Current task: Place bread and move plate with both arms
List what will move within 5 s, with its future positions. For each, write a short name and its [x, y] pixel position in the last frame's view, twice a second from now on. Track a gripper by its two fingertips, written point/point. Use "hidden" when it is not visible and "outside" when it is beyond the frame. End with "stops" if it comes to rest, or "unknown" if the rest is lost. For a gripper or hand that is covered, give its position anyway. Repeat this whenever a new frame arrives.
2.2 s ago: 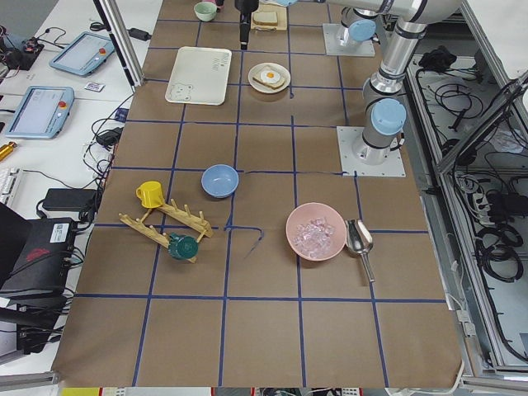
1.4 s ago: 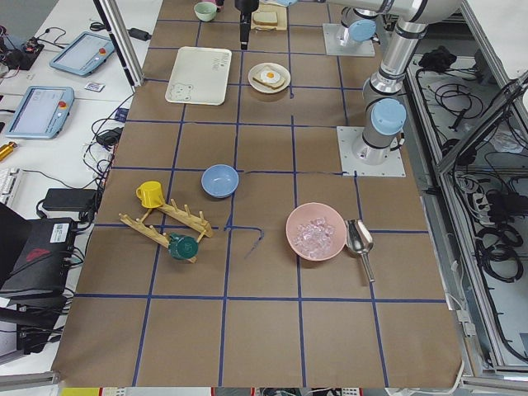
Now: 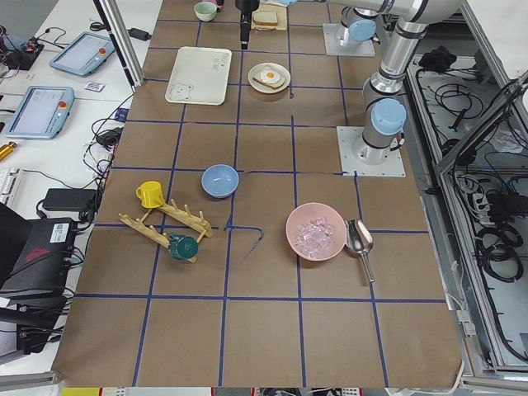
robot's right gripper: outside outside outside outside [251, 0]/outside [251, 13]/[253, 4] [254, 21]/[255, 12] [255, 23]/[256, 15] [256, 24]/[257, 17] stops

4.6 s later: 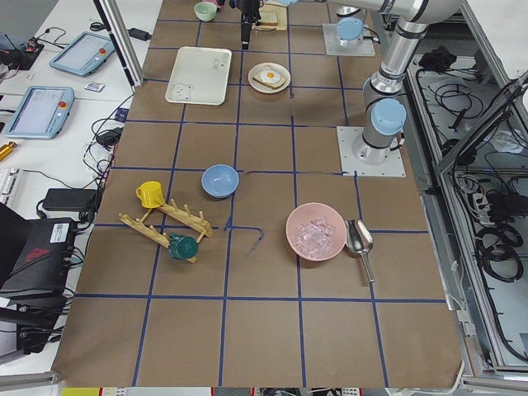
plain bread slice: [265, 18] [265, 18] [266, 17] [266, 12] [269, 5] [274, 9] [272, 32] [270, 55] [270, 65] [271, 71] [272, 76]
robot's right gripper: [257, 24]/[259, 18] [259, 24]/[260, 18] [260, 22]/[260, 21] [260, 17]/[260, 16] [256, 2]/[256, 2] [250, 6]/[251, 5] [255, 32]/[255, 32] [260, 55]/[260, 54] [260, 65]/[261, 64] [259, 71]/[259, 71] [265, 76]/[265, 75]

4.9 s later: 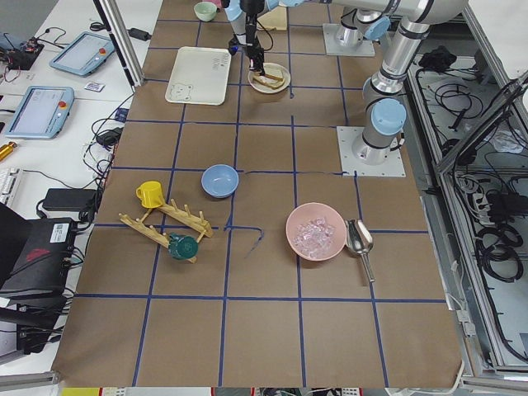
robot's left gripper: [250, 53]/[250, 36] [251, 59]/[252, 43] [250, 66]/[251, 50] [259, 81]/[259, 65] [271, 81]/[271, 68] [278, 93]/[276, 81] [278, 97]/[276, 85] [276, 100]/[273, 89] [274, 97]/[274, 95] [272, 94]/[272, 93] [268, 87]/[268, 86]
robot's right gripper: [263, 75]/[263, 74] [264, 80]/[266, 74] [251, 65]/[256, 53] [248, 32]/[249, 19] [256, 10]/outside outside outside outside stops

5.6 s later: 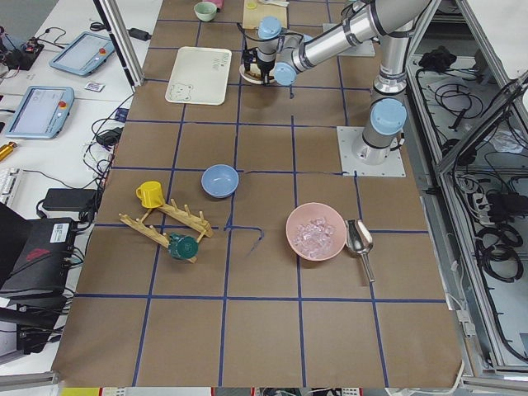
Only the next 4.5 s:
plain bread slice: [262, 67] [250, 60] [234, 56] [218, 56] [210, 63] [201, 71] stops
cream plate with egg toast: [260, 70] [248, 64] [232, 60] [216, 59] [208, 66] [200, 73] stops
robot's left gripper: [264, 84]/[264, 83] [252, 79]/[252, 79] [235, 72]/[235, 71] [215, 72]/[215, 71] [203, 79]/[203, 78] [201, 86]/[201, 85] [201, 88]/[201, 87] [204, 85]/[202, 69] [230, 54]/[227, 34] [259, 47]/[258, 30]

